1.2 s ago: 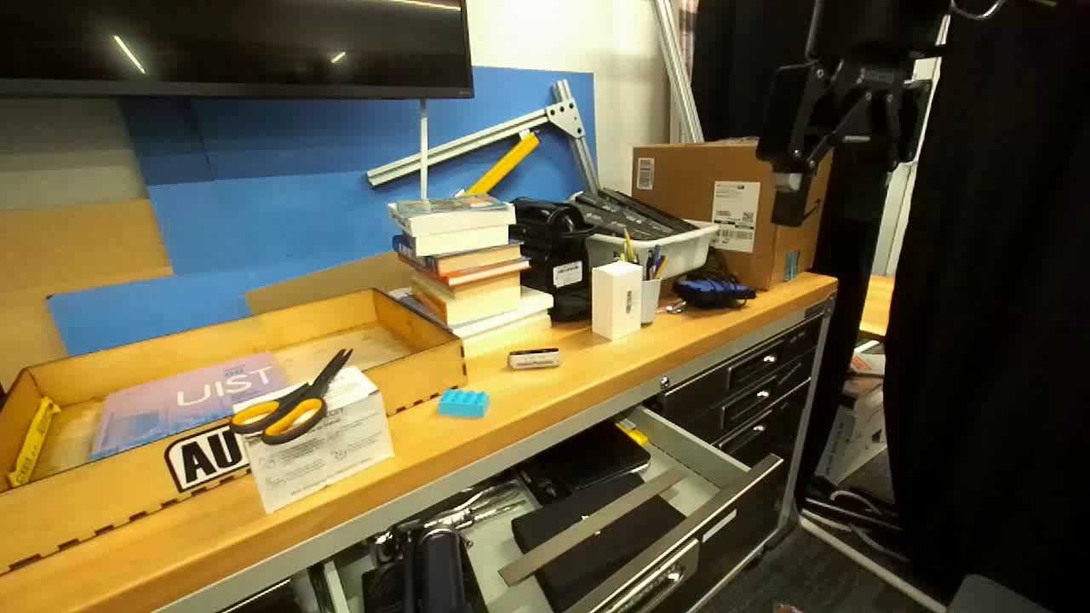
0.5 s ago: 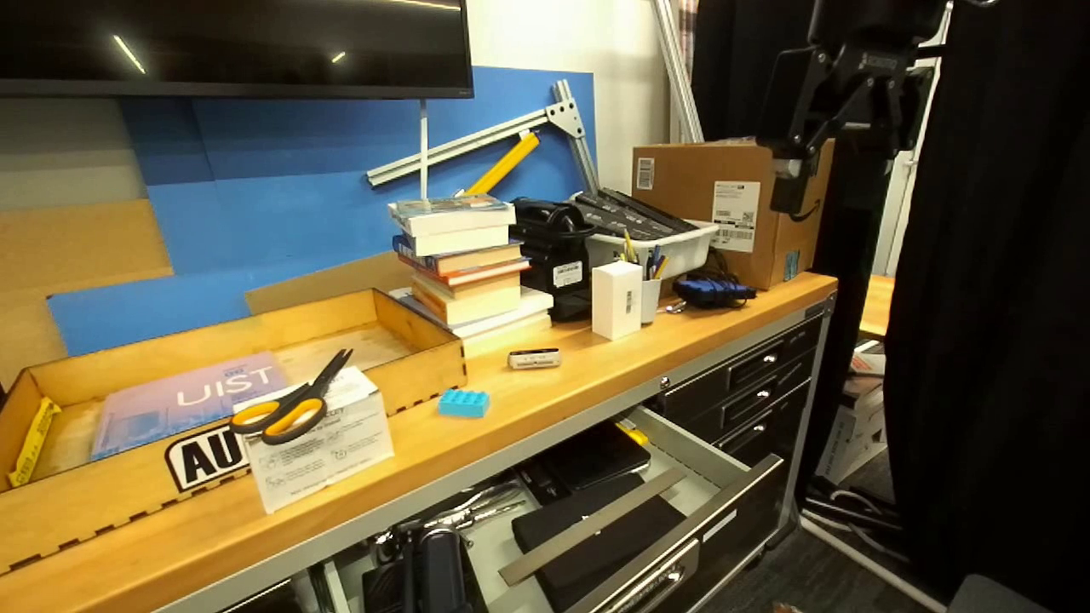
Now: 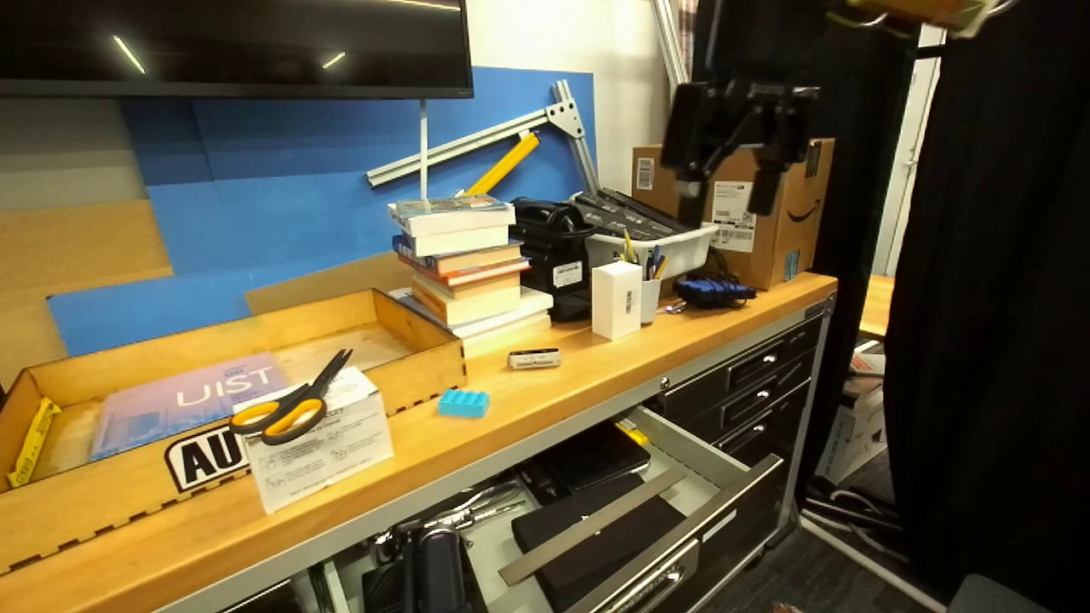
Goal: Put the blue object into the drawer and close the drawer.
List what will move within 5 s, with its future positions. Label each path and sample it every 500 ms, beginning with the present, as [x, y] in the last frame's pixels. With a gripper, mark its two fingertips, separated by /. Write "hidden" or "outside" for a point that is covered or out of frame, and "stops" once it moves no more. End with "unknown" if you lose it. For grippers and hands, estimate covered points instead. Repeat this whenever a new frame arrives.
blue toy brick: [463, 404] [463, 404] [463, 404] [463, 404] [463, 404] [469, 406] [519, 384] [585, 420] [605, 484] [612, 526] [613, 533]
gripper: [762, 213]/[698, 225] [595, 266]/[536, 292] [532, 349]/[478, 384] [493, 388]/[440, 422] [490, 380]/[438, 412] [475, 403]/[443, 421] [523, 378]/[502, 388] [595, 410]/[573, 422] [616, 475]/[594, 489] [616, 495]/[574, 520] [660, 402]/[596, 428]

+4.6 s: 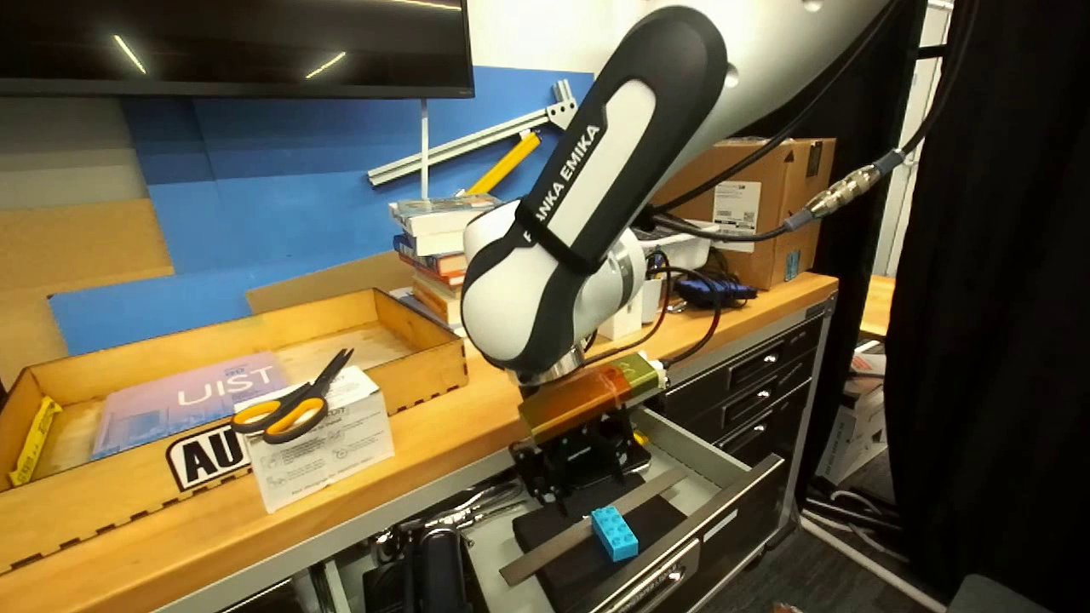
blue toy brick: [613, 533] [613, 533] [613, 533] [613, 533] [612, 533] [603, 525] [570, 494] [548, 473] hidden hidden hidden
black metal drawer: [555, 538] [555, 538] [555, 538] [555, 538] [554, 538] [546, 535] [520, 527] [499, 518] [486, 511] stops
gripper: [617, 483]/[567, 512] [681, 388]/[617, 413] [744, 389]/[680, 412] [749, 437]/[687, 465] [764, 501]/[705, 533] [739, 546]/[700, 569] [646, 529]/[641, 531] [590, 515]/[583, 516] [556, 507]/[550, 509] [542, 511]/[537, 512] [541, 513]/[533, 516]

